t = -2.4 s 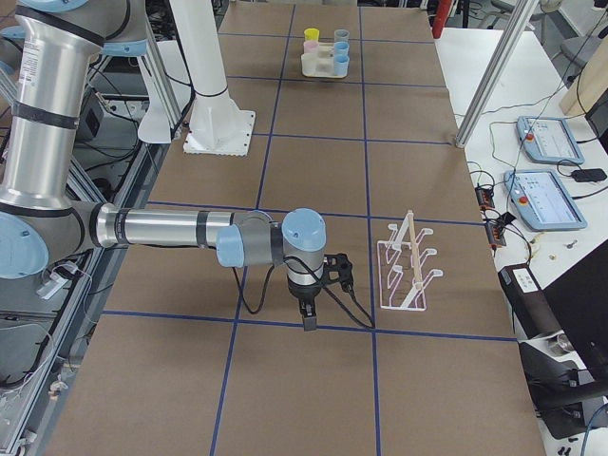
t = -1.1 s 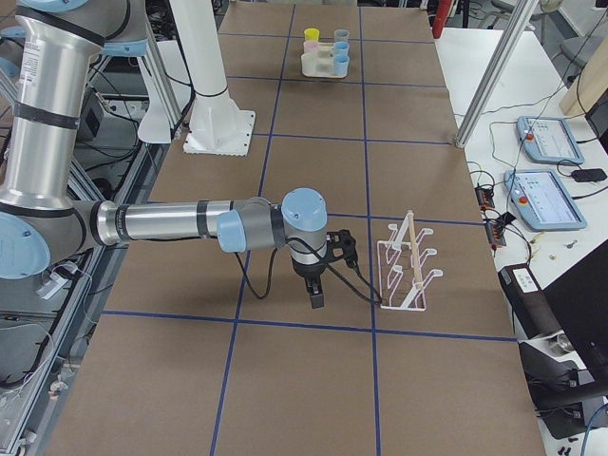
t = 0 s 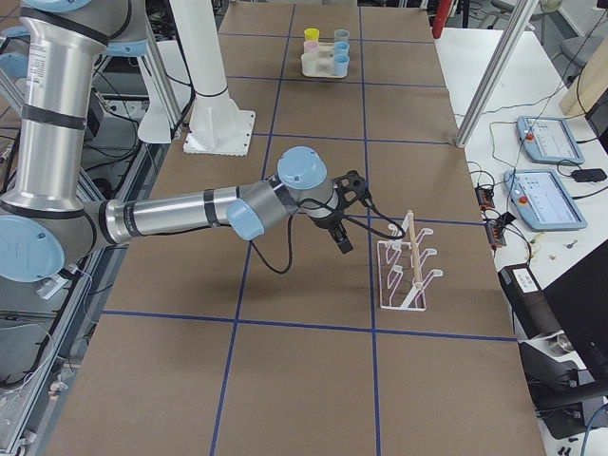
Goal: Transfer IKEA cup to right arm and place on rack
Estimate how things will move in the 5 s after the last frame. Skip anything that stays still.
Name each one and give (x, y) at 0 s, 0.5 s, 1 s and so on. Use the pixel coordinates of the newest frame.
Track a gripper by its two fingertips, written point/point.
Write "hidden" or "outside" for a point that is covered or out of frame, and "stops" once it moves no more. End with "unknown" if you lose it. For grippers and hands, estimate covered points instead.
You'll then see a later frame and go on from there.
grey cup: (341, 37) (341, 37) (341, 37) (341, 37) (343, 36) (344, 34) (345, 31) (345, 21) (345, 11) (339, 21) (331, 39)
robot's left gripper: outside outside/(350, 5) (358, 19)/(349, 26) (354, 29)/(346, 37) (350, 34)/(343, 40) (346, 39)/(346, 40) (353, 27)/(352, 27) (362, 5)/(362, 5) outside (338, 26)/(338, 25) (323, 50)/(323, 50)
robot's right gripper: (333, 219)/(347, 246) (327, 184)/(340, 210) (319, 162)/(329, 186) (319, 159)/(328, 183) (319, 158)/(328, 182) (319, 158)/(328, 182) (323, 149)/(333, 173) (331, 120)/(347, 140) (328, 109)/(348, 123) (319, 94)/(340, 104) (313, 84)/(334, 93)

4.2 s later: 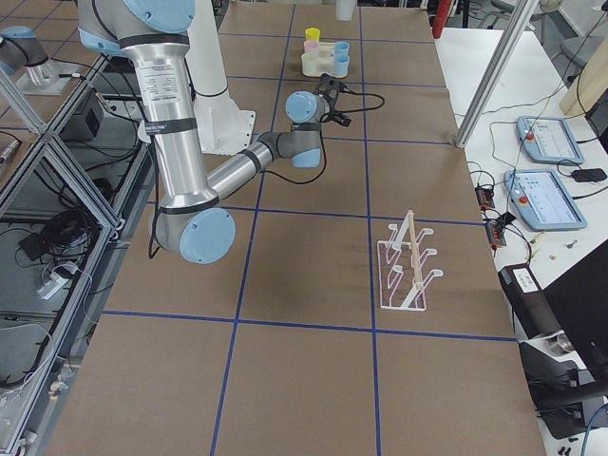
grey cup: (345, 9) (337, 26) (328, 44) (321, 61) (322, 65) (322, 69) (321, 70) (321, 72) (327, 80) (345, 98) (382, 132)
robot's left gripper: (348, 5)/(348, 5) (333, 34)/(333, 34) (320, 54)/(320, 54) (321, 60)/(321, 60) (322, 64)/(322, 63) (321, 69)/(321, 69) (320, 70)/(320, 70) (321, 70)/(321, 69) (331, 63)/(328, 57) (344, 42)/(339, 41) (354, 13)/(346, 20)
robot's right gripper: (324, 105)/(345, 118) (317, 89)/(338, 98) (312, 84)/(334, 92) (309, 82)/(330, 90) (307, 80)/(328, 88) (306, 78)/(328, 86) (307, 78)/(327, 86) (309, 79)/(325, 85) (310, 82)/(325, 88) (332, 103)/(347, 110) (371, 136)/(388, 139)

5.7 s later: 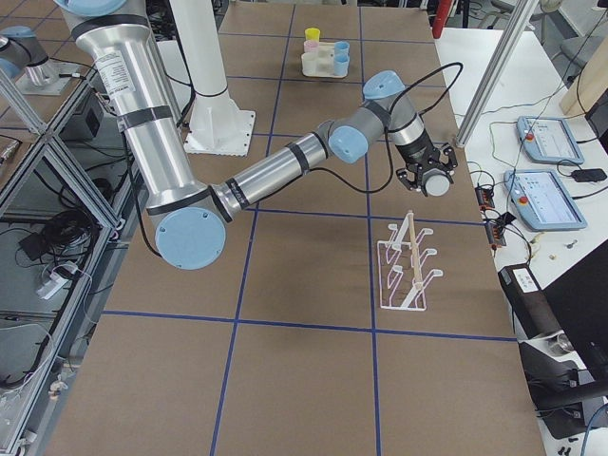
grey cup: (435, 182) (451, 212) (448, 226) (446, 240) (442, 245) (437, 249) (434, 253) (431, 257) stops
robot's left gripper: outside/(345, 6) outside/(345, 6) outside/(345, 6) outside/(345, 6) outside/(345, 6) outside/(345, 7) outside/(345, 7) outside/(345, 7) outside/(345, 8) (353, 2)/(345, 10) (351, 11)/(344, 19)
robot's right gripper: (428, 195)/(450, 184) (445, 226)/(466, 212) (446, 244)/(467, 231) (441, 252)/(461, 240) (436, 255)/(455, 244) (432, 259)/(451, 248) (430, 260)/(448, 248) (425, 258)/(451, 242) (428, 248)/(454, 231) (409, 209)/(438, 198) (378, 153)/(404, 156)

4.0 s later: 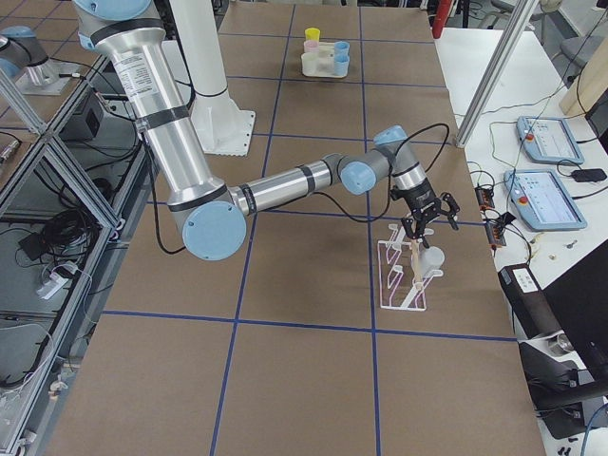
light blue cup: (341, 49) (341, 49) (341, 49) (341, 49) (341, 49) (342, 49) (342, 45) (343, 33) (340, 33) (335, 44) (330, 55)
robot's left gripper: outside/(345, 8) (353, 2)/(345, 10) (351, 11)/(344, 20) (346, 34)/(340, 41) (347, 43)/(342, 49) (346, 48)/(344, 50) (347, 46)/(347, 46) (349, 30)/(349, 30) (347, 18)/(346, 18) (334, 36)/(334, 36) (331, 52)/(331, 51)
robot's right gripper: (428, 247)/(454, 231) (408, 208)/(437, 198) (377, 152)/(403, 155) (362, 132)/(385, 139) (360, 133)/(383, 140) (359, 133)/(382, 140) (357, 134)/(380, 141) (350, 128)/(373, 135) (336, 120)/(358, 127) (320, 103)/(341, 109) (312, 91)/(333, 97)

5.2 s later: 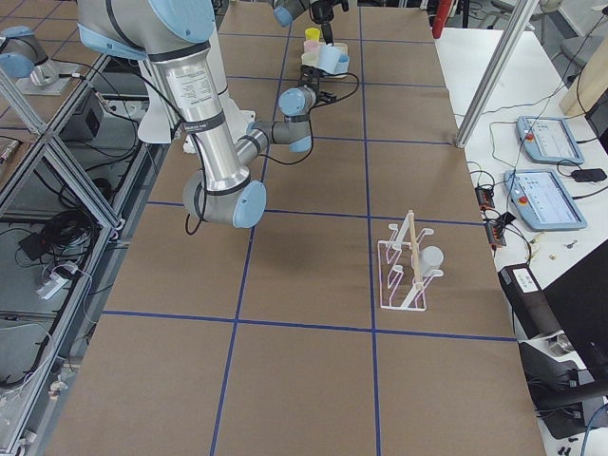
light blue cup: (329, 58) (327, 65) (325, 71) (324, 74) (324, 74) (326, 78) (333, 84) (353, 101) (379, 121) (405, 141) (419, 172)
robot's left gripper: (331, 55)/(331, 55) (328, 64)/(328, 64) (326, 70)/(326, 70) (324, 73)/(324, 73) (323, 73)/(323, 73) (327, 70)/(326, 67) (340, 56)/(336, 54) (349, 29)/(341, 34) (351, 4)/(342, 11) outside/(339, 6) outside/(339, 6)
robot's right gripper: (311, 89)/(331, 95) (310, 84)/(330, 90) (310, 83)/(331, 88) (311, 82)/(331, 88) (312, 83)/(329, 87) (313, 83)/(328, 87) (321, 91)/(336, 96) (349, 110)/(364, 113) (372, 121)/(390, 118) (400, 150)/(420, 140) (419, 191)/(440, 177)

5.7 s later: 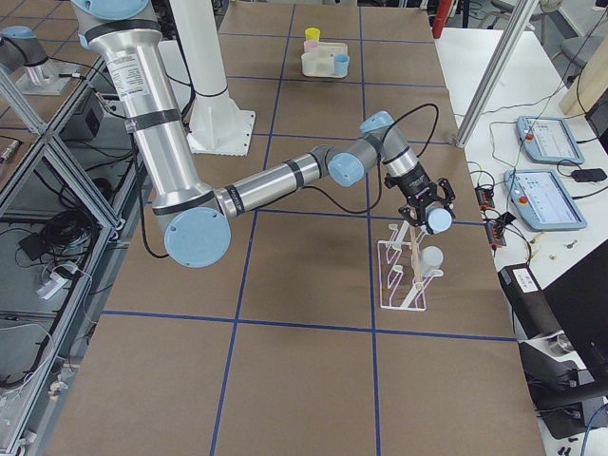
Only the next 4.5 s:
light blue cup: (437, 220) (438, 227) (436, 231) (432, 232) (430, 234) (428, 236) stops
robot's left gripper: outside/(339, 5) outside/(339, 6) outside/(339, 6) outside/(339, 6) outside/(339, 6) outside/(339, 6) outside/(339, 7) outside/(340, 6) (342, 9)/(335, 14) (341, 35)/(336, 41)
robot's right gripper: (433, 234)/(452, 220) (434, 240)/(453, 227) (435, 244)/(454, 230) (430, 246)/(448, 232) (427, 243)/(443, 229) (425, 239)/(442, 224) (424, 237)/(443, 219) (421, 212)/(442, 195) (390, 177)/(416, 172) (360, 139)/(381, 147)

